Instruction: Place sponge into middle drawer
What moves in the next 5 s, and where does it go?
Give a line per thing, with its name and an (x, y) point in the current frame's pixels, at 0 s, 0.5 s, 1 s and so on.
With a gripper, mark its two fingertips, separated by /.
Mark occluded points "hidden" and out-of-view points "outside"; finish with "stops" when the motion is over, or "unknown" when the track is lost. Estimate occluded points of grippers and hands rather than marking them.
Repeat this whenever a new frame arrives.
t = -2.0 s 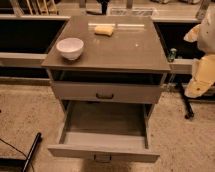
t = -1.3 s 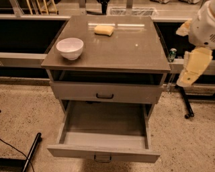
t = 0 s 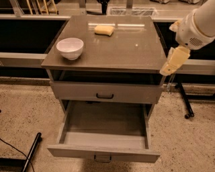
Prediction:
robot gripper: (162, 73)/(170, 28) (145, 62)/(159, 21) (139, 55)/(155, 15) (135, 52)/(153, 16) (127, 39)/(147, 10) (112, 25)/(134, 4) (112, 25)/(134, 4) (110, 28)/(128, 10) (105, 31)/(123, 15) (100, 34)/(117, 19) (96, 36)/(113, 22)

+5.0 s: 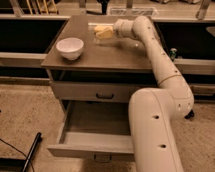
yellow sponge: (104, 30) (104, 30) (102, 30) (100, 30) (102, 29) (108, 26) (111, 25) (111, 30) (117, 39) (115, 40) (114, 47)
robot gripper: (96, 36)/(113, 22) (94, 36)/(109, 24) (96, 34)/(105, 26) (100, 31)/(103, 27) (104, 30)/(106, 26) (112, 28)/(114, 23) (116, 27)/(118, 22) (117, 31)/(119, 25) (124, 39)/(125, 32) (122, 40)/(124, 33) (120, 46)/(121, 39)

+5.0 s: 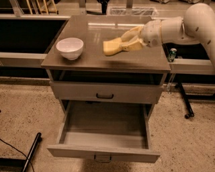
yellow sponge: (114, 47) (114, 55) (107, 74) (109, 82) (111, 94) (111, 106) (105, 115) (101, 123) (102, 122) (102, 121) (108, 132)
robot gripper: (120, 46)/(121, 39) (121, 55)/(122, 48) (113, 74)/(115, 66) (114, 83)/(116, 75) (116, 95)/(118, 87) (116, 106)/(118, 100) (110, 117)/(113, 110) (105, 124)/(108, 118) (106, 124)/(108, 117) (106, 123)/(108, 117) (104, 127)/(113, 112)

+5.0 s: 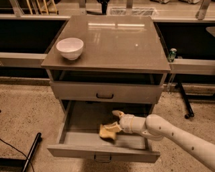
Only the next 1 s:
yellow sponge: (108, 132) (114, 139) (119, 135)
robot gripper: (104, 127)/(113, 112) (105, 134)/(117, 107) (109, 138)/(117, 105)

